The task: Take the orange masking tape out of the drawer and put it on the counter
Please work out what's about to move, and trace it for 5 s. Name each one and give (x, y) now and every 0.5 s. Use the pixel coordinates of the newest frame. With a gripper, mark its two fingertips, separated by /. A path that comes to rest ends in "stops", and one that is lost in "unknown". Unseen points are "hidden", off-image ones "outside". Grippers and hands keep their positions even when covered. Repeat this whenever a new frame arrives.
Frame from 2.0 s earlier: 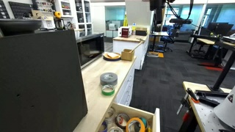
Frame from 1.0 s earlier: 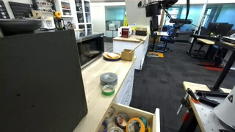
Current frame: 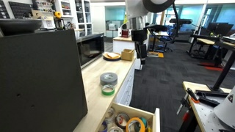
gripper: (139, 58)/(143, 64) (136, 63)/(141, 70) (135, 62)/(140, 69) (129, 68)/(132, 77) (127, 78)/(129, 89) (127, 95)/(130, 109) (124, 106)/(127, 121) (124, 109)/(127, 124) (126, 116)/(129, 131) (122, 130)/outside outside

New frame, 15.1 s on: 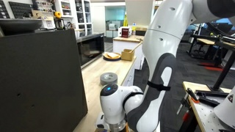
gripper: outside outside outside outside outside outside outside outside outside (127, 131)/outside (133, 125)/outside

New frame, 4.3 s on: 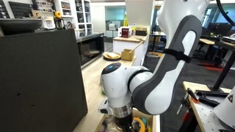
orange masking tape roll: (136, 127) (136, 127) (136, 127) (136, 127) (136, 127) (136, 127) (137, 129) (137, 129) (135, 128) (130, 124) (123, 118)
gripper: outside (131, 127)/outside (135, 121)/outside (137, 122)/outside (137, 125)/outside (139, 131)/outside outside outside outside (134, 131)/outside (126, 121)/(127, 124)

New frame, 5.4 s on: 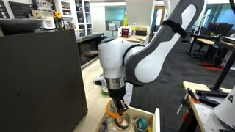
orange masking tape roll: (116, 109) (113, 101) (110, 93) (107, 92) (106, 94) stops
gripper: (119, 112)/(121, 114) (117, 101)/(118, 103) (111, 95)/(112, 97) (108, 95)/(109, 97) (106, 93)/(108, 97) (105, 89)/(108, 98) (105, 89)/(108, 99) (106, 89)/(107, 99) (105, 89)/(107, 99) (98, 79)/(99, 89) (101, 76)/(102, 86)

